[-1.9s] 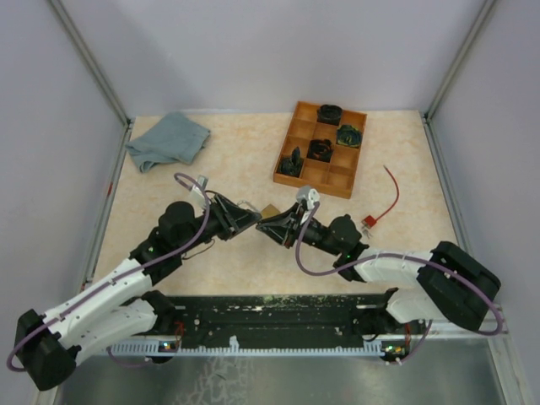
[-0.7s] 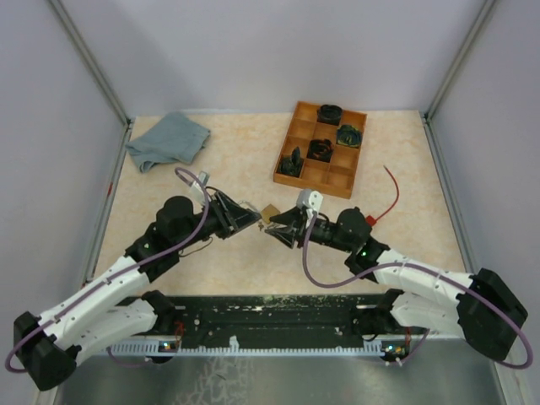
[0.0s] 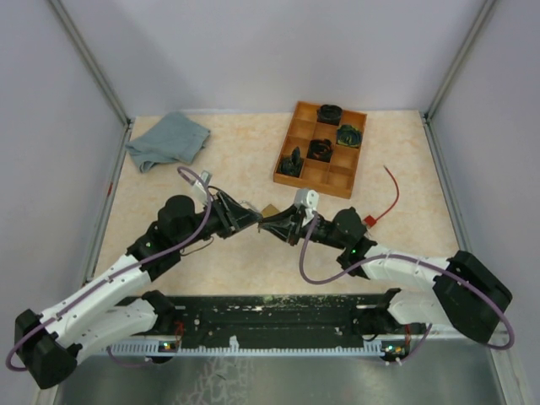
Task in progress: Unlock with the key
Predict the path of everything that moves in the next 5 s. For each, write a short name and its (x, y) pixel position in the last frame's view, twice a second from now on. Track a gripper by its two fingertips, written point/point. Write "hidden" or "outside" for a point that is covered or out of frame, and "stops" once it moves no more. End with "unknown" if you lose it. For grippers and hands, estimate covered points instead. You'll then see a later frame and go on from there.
robot's right gripper: (258, 223)/(259, 221) (258, 220)/(258, 219) (255, 210)/(255, 209) (254, 215)/(257, 209) (262, 227)/(267, 216) (259, 224)/(260, 221) (262, 225)/(263, 222) (264, 226)/(268, 218) (262, 224)/(268, 216) (261, 224)/(266, 218) (259, 222)/(263, 218)

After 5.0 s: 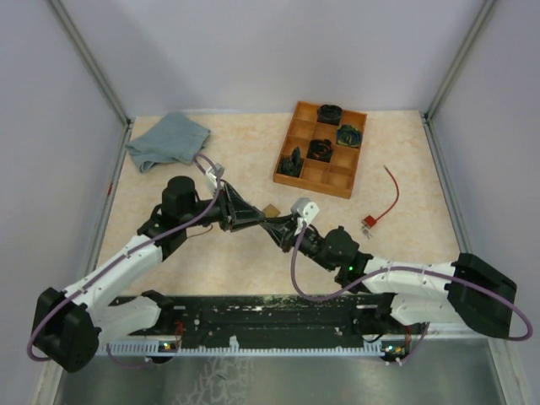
black cable padlock: (241, 207) (241, 206) (245, 201) (249, 211) (245, 205) (240, 206) (235, 212) (220, 204) (216, 223) (216, 232) (216, 240)
small silver keys: (264, 224) (264, 220) (271, 220) hidden (269, 222) (264, 226) (259, 232) (263, 260) (269, 249) (273, 245) (278, 241)
robot's left gripper: (261, 219)/(264, 214) (261, 219)/(264, 215) (266, 214)/(270, 211) (266, 226)/(271, 221) (265, 214)/(270, 210) (258, 219)/(263, 215) (252, 224)/(256, 220) (238, 217)/(243, 211) (232, 235)/(239, 229) (222, 263)/(231, 258) (221, 257)/(237, 248)
robot's right gripper: (260, 221)/(262, 219) (260, 219)/(260, 218) (263, 212)/(263, 211) (265, 221)/(266, 220) (260, 212)/(261, 212) (259, 221)/(259, 220) (255, 228)/(255, 227) (262, 257)/(262, 257) (270, 244)/(270, 243) (275, 244)/(276, 243) (280, 241)/(280, 240)

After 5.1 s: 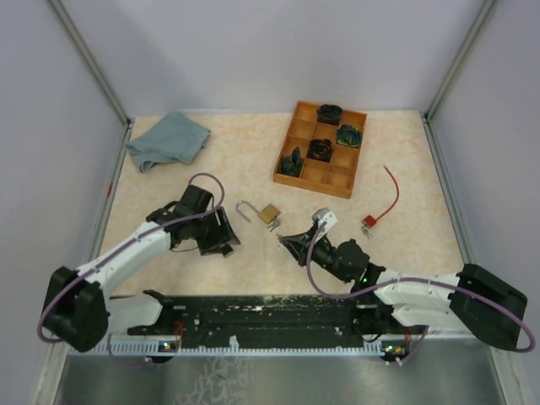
small silver keys: (279, 240) (279, 229) (279, 223) (279, 223) (280, 227) (273, 228) (271, 236) (271, 242) stops
robot's left gripper: (223, 251)/(239, 243) (257, 236)/(265, 236) (273, 227)/(276, 229) (277, 229)/(277, 230) (275, 231)/(275, 231) (267, 224)/(267, 224) (265, 238)/(265, 238) (267, 241)/(267, 241) (266, 241)/(267, 241) (258, 231)/(262, 233) (263, 235)/(267, 237)
robot's right gripper: (281, 238)/(282, 237) (285, 222)/(285, 222) (285, 220)/(285, 220) (284, 220)/(284, 220) (283, 224)/(286, 222) (285, 243)/(295, 227) (270, 245)/(275, 228) (269, 243)/(271, 235) (269, 239)/(270, 237) stops

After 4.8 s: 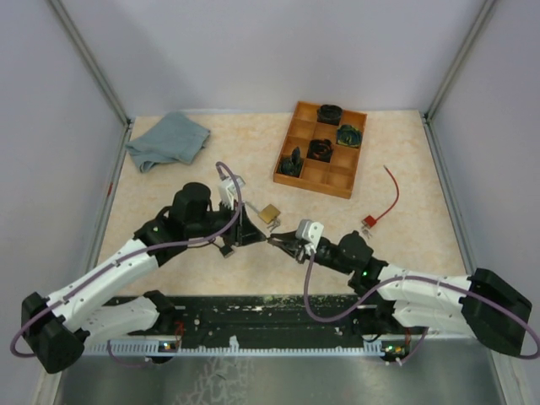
small silver keys: (268, 240) (271, 242) (274, 255) hidden hidden (275, 257) (271, 249) (269, 242) (269, 242) (270, 241) (264, 231)
robot's left gripper: (262, 235)/(265, 237) (264, 236)/(268, 237) (246, 234)/(254, 235) (242, 242)/(250, 242) (242, 245)/(249, 244) (240, 248)/(248, 247) (252, 249)/(258, 248) (260, 236)/(264, 237) (267, 240)/(269, 240) (269, 235)/(269, 235) (261, 222)/(261, 222)
robot's right gripper: (269, 237)/(270, 235) (271, 238)/(271, 236) (274, 252)/(275, 251) (273, 262)/(278, 257) (273, 264)/(278, 258) (276, 260)/(276, 259) (271, 248)/(272, 247) (272, 241)/(272, 241) (271, 241)/(272, 240) (272, 243)/(272, 242) (272, 244)/(277, 235)

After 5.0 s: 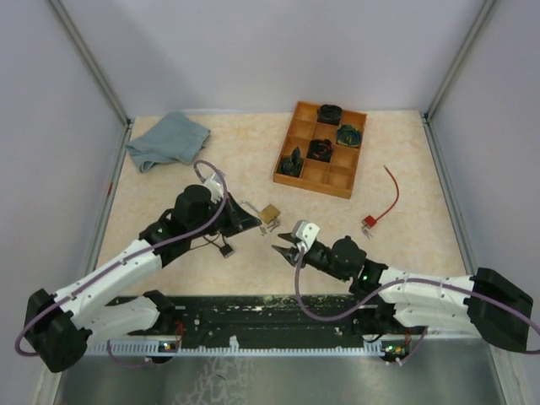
black cable padlock: (216, 242) (216, 242) (216, 242) (216, 242) (216, 242) (216, 242) (216, 242) (216, 242) (216, 242) (217, 242) (232, 232)
small silver keys: (263, 230) (257, 235) (256, 233) (255, 232) (254, 231) (254, 232) (259, 239) (265, 245) (270, 249) (273, 251) (264, 252)
robot's left gripper: (260, 221)/(260, 221) (250, 225)/(250, 225) (251, 225)/(251, 225) (250, 224)/(250, 224) (250, 224)/(250, 224) (249, 225)/(250, 224) (222, 233)/(237, 224) (212, 254)/(234, 247) (219, 251)/(235, 246) (222, 253)/(234, 248) (230, 249)/(239, 244)
robot's right gripper: (272, 244)/(277, 235) (260, 244)/(264, 235) (250, 234)/(255, 226) (250, 234)/(254, 228) (252, 233)/(254, 230) (253, 231)/(253, 231) (257, 234)/(257, 233) (265, 246)/(266, 245) (273, 249)/(273, 249) (274, 250)/(275, 250) (267, 252)/(267, 251)

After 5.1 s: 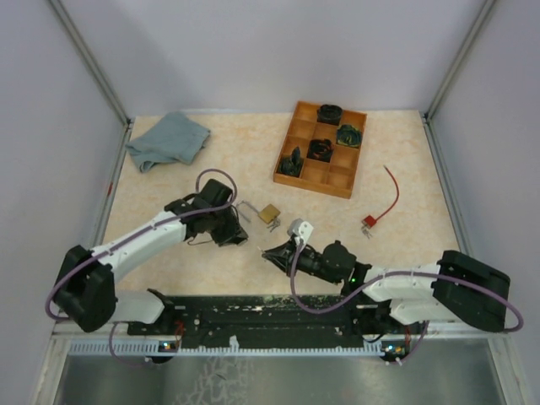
black cable padlock: (237, 229) (245, 219) (248, 215) (250, 212) (249, 210) (247, 210) (242, 209) (243, 206) (246, 201) (244, 202) (242, 204)
small silver keys: (262, 252) (261, 254) (261, 246) (261, 241) (261, 239) (262, 237) (258, 236) (259, 231) (263, 228) stops
robot's left gripper: (238, 241)/(246, 236) (251, 233)/(257, 228) (255, 229)/(261, 225) (256, 227)/(262, 223) (257, 226)/(262, 222) (256, 227)/(261, 223) (252, 226)/(257, 220) (255, 223)/(259, 218) (258, 218)/(263, 213) (260, 219)/(265, 215) (255, 221)/(260, 217)
robot's right gripper: (263, 253)/(263, 252) (261, 251)/(261, 250) (260, 241)/(260, 240) (261, 237)/(261, 237) (260, 236)/(261, 235) (262, 233)/(263, 232) (257, 232)/(257, 231) (260, 228)/(260, 227) (262, 222)/(263, 221) stops

